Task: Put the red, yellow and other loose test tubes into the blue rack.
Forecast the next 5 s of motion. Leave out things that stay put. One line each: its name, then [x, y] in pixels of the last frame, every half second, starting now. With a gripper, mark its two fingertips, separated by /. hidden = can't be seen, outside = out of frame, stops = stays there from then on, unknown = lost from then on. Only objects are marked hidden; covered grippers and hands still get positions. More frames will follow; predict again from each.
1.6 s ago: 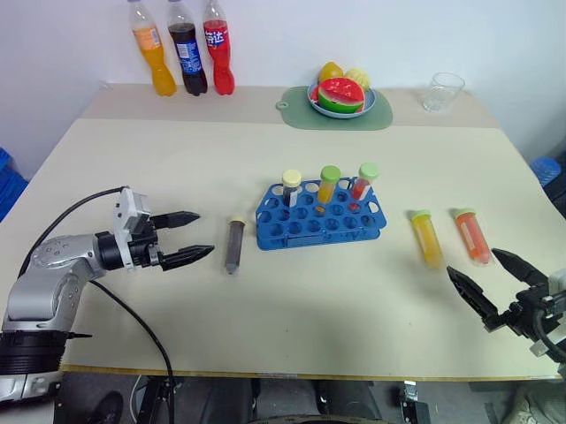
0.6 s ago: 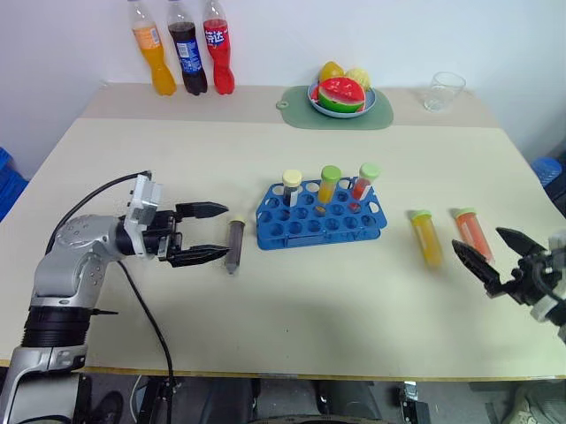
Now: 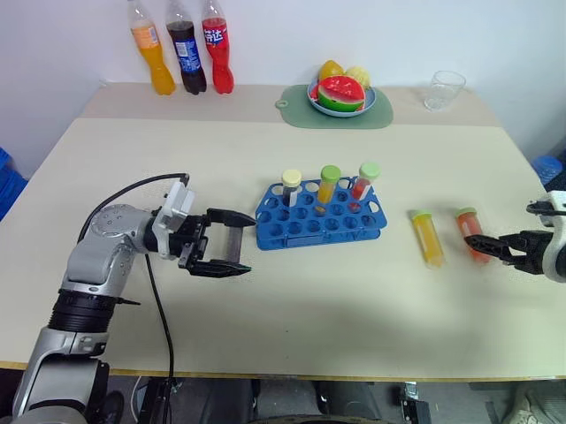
red test tube with green cap: [473, 237] [475, 237] [476, 237] [478, 237] [477, 226] [454, 204] [406, 193] [390, 186] [389, 191] [400, 225] [423, 282]
left gripper: [257, 223]/[252, 269] [260, 223]/[256, 269] [262, 224]/[259, 269] [263, 223]/[261, 268] [263, 215]/[266, 257] [262, 206]/[270, 244] [263, 205]/[270, 243] [263, 207]/[271, 244] [265, 208]/[272, 245] [267, 211]/[274, 248] [269, 213]/[276, 250]
right gripper: [463, 238]/[498, 238] [458, 234]/[489, 235] [453, 231]/[479, 232] [457, 232]/[479, 231] [460, 220]/[481, 216] [439, 195]/[465, 191] [393, 185]/[419, 181] [378, 177]/[404, 177] [376, 182]/[401, 181] [385, 216]/[410, 213] [407, 274]/[431, 266]

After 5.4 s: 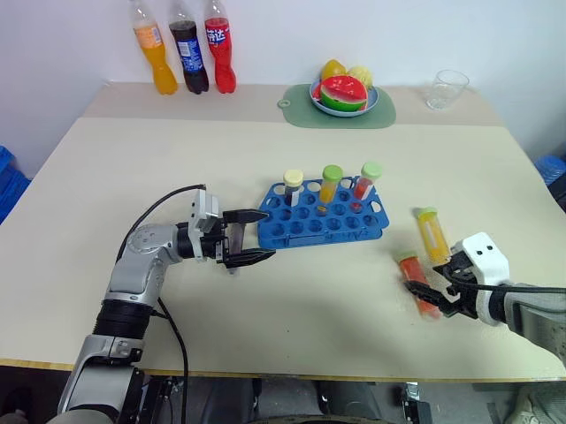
red test tube with green cap: [419, 285] [424, 285] [429, 285] [426, 268] [390, 189] [371, 191] [372, 193] [373, 196] [377, 206] stops
left gripper: [269, 215]/[276, 252] [269, 216]/[276, 253] [269, 218]/[277, 254] [269, 218]/[277, 255] [268, 214]/[275, 251] [266, 207]/[271, 247] [266, 207]/[270, 247] [266, 205]/[271, 244] [271, 195]/[278, 234] [278, 192]/[284, 231] [281, 197]/[284, 237]
right gripper: [404, 283]/[433, 268] [407, 280]/[432, 269] [410, 278]/[431, 271] [407, 260]/[426, 252] [375, 176]/[403, 172] [359, 180]/[383, 177] [361, 182]/[384, 180] [362, 186]/[388, 183] [365, 196]/[405, 184] [383, 210]/[425, 196] [406, 224]/[445, 212]

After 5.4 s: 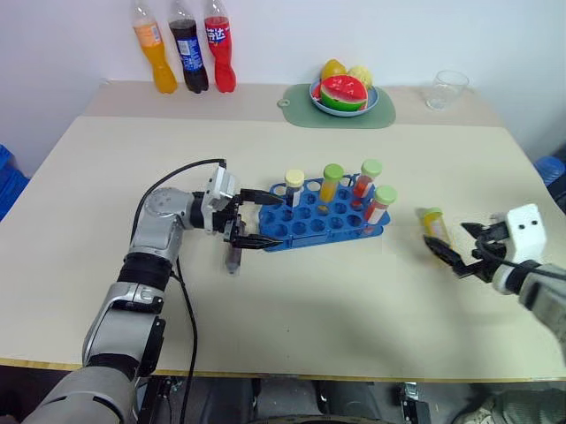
yellow test tube with green cap: [439, 237] [440, 237] [441, 236] [446, 243] [390, 228] [351, 207] [344, 204] [336, 201] [335, 202] [340, 212] [341, 215]
left gripper: [284, 201]/[284, 242] [289, 210]/[286, 250] [288, 213]/[285, 253] [289, 213]/[285, 254] [289, 213]/[286, 253] [285, 211]/[285, 251] [282, 209]/[283, 249] [279, 207]/[281, 246] [278, 206]/[280, 245] [278, 207]/[281, 246] [274, 208]/[278, 245]
right gripper: [424, 236]/[461, 224] [430, 224]/[463, 219] [426, 228]/[450, 226] [429, 240]/[448, 230] [372, 224]/[394, 213] [334, 203]/[357, 192] [327, 198]/[351, 189] [321, 194]/[345, 187] [321, 194]/[344, 189] [323, 214]/[356, 193] [346, 250]/[378, 222]

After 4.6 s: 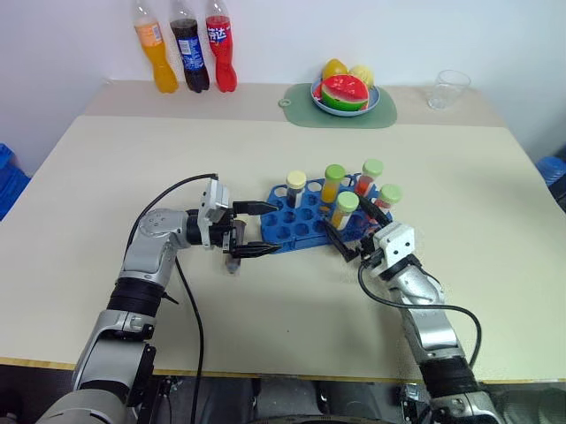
left gripper: [279, 208]/[281, 246] [272, 208]/[277, 245] [271, 210]/[276, 246] [267, 207]/[274, 243] [241, 176]/[264, 199] [225, 198]/[251, 205] [236, 217]/[253, 220] [224, 231]/[251, 231] [227, 235]/[258, 234] [231, 236]/[247, 235] [236, 221]/[244, 224]
right gripper: [323, 219]/[358, 194] [352, 258]/[383, 229] [407, 205]/[448, 194] [429, 184]/[472, 183] [387, 232]/[424, 205] [373, 238]/[400, 201] [370, 241]/[395, 203] [369, 239]/[393, 202] [371, 243]/[395, 207] [374, 248]/[397, 212] [373, 247]/[397, 211]

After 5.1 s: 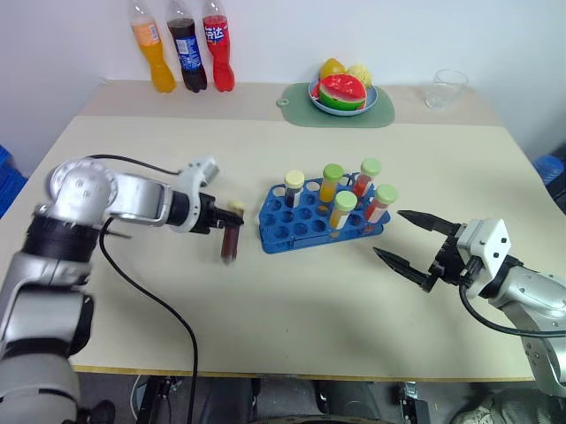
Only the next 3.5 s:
dark test tube with cream cap: [232, 233] [289, 180] [303, 190] [311, 203] [312, 207] [311, 216] [310, 228] [310, 228]
left gripper: [237, 217]/[244, 222] [292, 162]/[295, 175] [305, 174]/[311, 190] [312, 189]/[320, 206] [314, 191]/[321, 210] [315, 198]/[321, 220] [315, 202]/[320, 232] [268, 205]/[275, 234]
right gripper: [372, 246]/[397, 211] [378, 250]/[408, 222] [383, 249]/[418, 224] [386, 254]/[423, 230] [391, 274]/[426, 247] [387, 271]/[423, 245] [382, 265]/[418, 239] [401, 272]/[439, 250]

